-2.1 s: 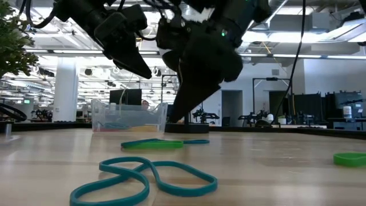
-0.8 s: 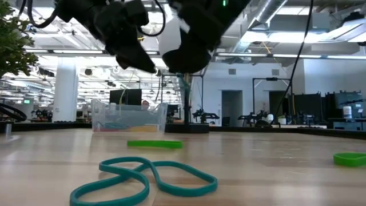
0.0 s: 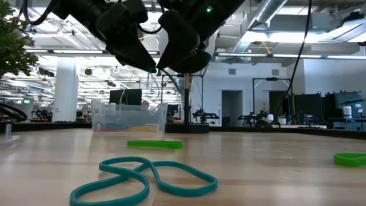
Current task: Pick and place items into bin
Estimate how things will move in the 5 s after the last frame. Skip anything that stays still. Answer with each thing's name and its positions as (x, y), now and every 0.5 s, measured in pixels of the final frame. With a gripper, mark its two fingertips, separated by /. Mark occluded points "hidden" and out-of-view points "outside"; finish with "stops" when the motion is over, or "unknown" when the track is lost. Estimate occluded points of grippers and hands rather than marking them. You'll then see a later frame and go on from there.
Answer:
teal rubber band: (166, 91) (156, 82) (139, 87) (120, 101) (115, 110) (114, 123) stops
robot's left gripper: (156, 71)/(156, 66) (154, 72)/(156, 70) (146, 77)/(146, 77) (122, 91)/(122, 91) (119, 97)/(119, 97) (116, 96)/(121, 98) (121, 94)/(128, 96) (121, 95)/(128, 97) (121, 95)/(128, 97) (122, 96)/(128, 98) (146, 86)/(150, 85)
robot's right gripper: (159, 68)/(159, 68) (151, 57)/(151, 57) (176, 84)/(180, 82) (202, 112)/(205, 108) (180, 99)/(186, 98) (175, 96)/(181, 95) (169, 91)/(176, 92) (158, 81)/(166, 84) (156, 78)/(164, 81) (156, 78)/(164, 81) (152, 73)/(161, 77)

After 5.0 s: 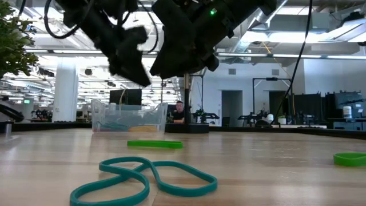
teal rubber band: (143, 181) (143, 181) (143, 181) (143, 181) (143, 181) (133, 182) (140, 174) (139, 145) (139, 117) (138, 94) (132, 98)
robot's left gripper: (146, 86)/(150, 85) (155, 64)/(154, 56) (134, 78)/(135, 72) (136, 77)/(136, 74) (135, 78)/(135, 75) (134, 79)/(135, 75) (134, 79)/(135, 75) (136, 77)/(137, 73) (141, 72)/(142, 69) (140, 76)/(142, 73) (136, 79)/(136, 79)
robot's right gripper: (152, 73)/(161, 77) (149, 71)/(158, 75) (175, 99)/(178, 102) (206, 68)/(197, 80) (164, 127)/(159, 126) (127, 192)/(139, 178) (130, 163)/(130, 163) (171, 16)/(171, 16) (151, 80)/(151, 80) (139, 62)/(139, 62) (146, 74)/(149, 75)

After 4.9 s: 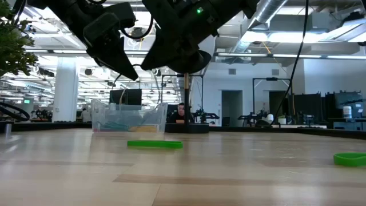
teal rubber band: (135, 96) (122, 103) (123, 99) (122, 103) (120, 116) (118, 123) stops
robot's left gripper: (137, 78)/(137, 78) (135, 79)/(135, 79) (130, 67)/(130, 67) (122, 88)/(122, 88) (119, 105)/(119, 105) (118, 106)/(123, 109) (140, 83)/(145, 84) (141, 80)/(145, 81) (132, 63)/(137, 64) (132, 65)/(136, 64) (164, 67)/(165, 61)
robot's right gripper: (142, 67)/(143, 68) (164, 93)/(170, 94) (199, 110)/(203, 108) (198, 104)/(202, 104) (190, 100)/(195, 101) (146, 66)/(158, 78) (168, 143)/(177, 142) (164, 154)/(167, 153) (159, 80)/(159, 80) (156, 95)/(156, 96) (288, 108)/(287, 108)

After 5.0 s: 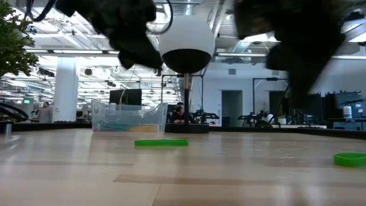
green rubber band: (353, 160) (353, 160) (353, 160) (353, 160) (350, 159) (345, 157) (198, 78) (159, 83) (148, 110) (145, 123) (145, 125)
robot's left gripper: (164, 67)/(165, 61) (167, 74)/(168, 69) (167, 74)/(168, 69) (167, 74)/(168, 69) (166, 76)/(167, 71) (165, 74)/(167, 69) (138, 21)/(139, 19) (120, 22)/(121, 21) (123, 35)/(124, 34) (124, 37)/(125, 37) (126, 40)/(126, 38)
robot's right gripper: (288, 108)/(287, 108) outside (359, 156)/(338, 152) (365, 175)/(344, 168) outside/(347, 171) (324, 162)/(323, 162) (179, 61)/(179, 61) (151, 75)/(151, 75) (148, 102)/(148, 102) (150, 103)/(154, 101) (159, 80)/(162, 78)

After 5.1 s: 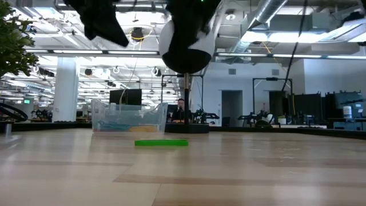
green rubber band: (161, 143) (161, 143) (161, 143) (161, 143) (161, 143) (161, 143) (161, 138) (161, 114) (147, 105) (139, 105) (148, 124)
robot's left gripper: (127, 44)/(128, 43) (168, 61)/(166, 58) (180, 107)/(177, 104) (170, 114)/(169, 112) (169, 129)/(167, 129) (170, 142)/(168, 144) (168, 144)/(167, 145) (161, 109)/(161, 109) (142, 54)/(142, 54) (148, 99)/(148, 99) (152, 117)/(152, 117)
robot's right gripper: (167, 62)/(169, 61) (248, 3)/(246, 8) (287, 37)/(280, 43) (270, 35)/(263, 41) (258, 43)/(253, 48) (260, 47)/(255, 52) (260, 47)/(255, 52) (261, 49)/(256, 54) (261, 50)/(256, 54) (259, 51)/(254, 55) (253, 56)/(249, 60)

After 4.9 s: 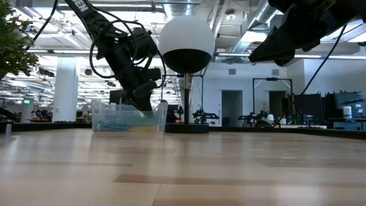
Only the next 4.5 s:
robot's left gripper: (153, 117)/(153, 117) (149, 114)/(152, 115) (144, 111)/(148, 111) (119, 32)/(120, 28) (95, 29)/(93, 21) (96, 47)/(95, 40) (96, 50)/(96, 44) (100, 48)/(98, 42) (100, 54)/(98, 48) (99, 54)/(98, 49)
robot's right gripper: (253, 55)/(249, 59) (254, 59)/(251, 63) (245, 60)/(243, 62) outside (277, 3)/(274, 10) (289, 23)/(285, 30) (297, 36)/(293, 42) stops

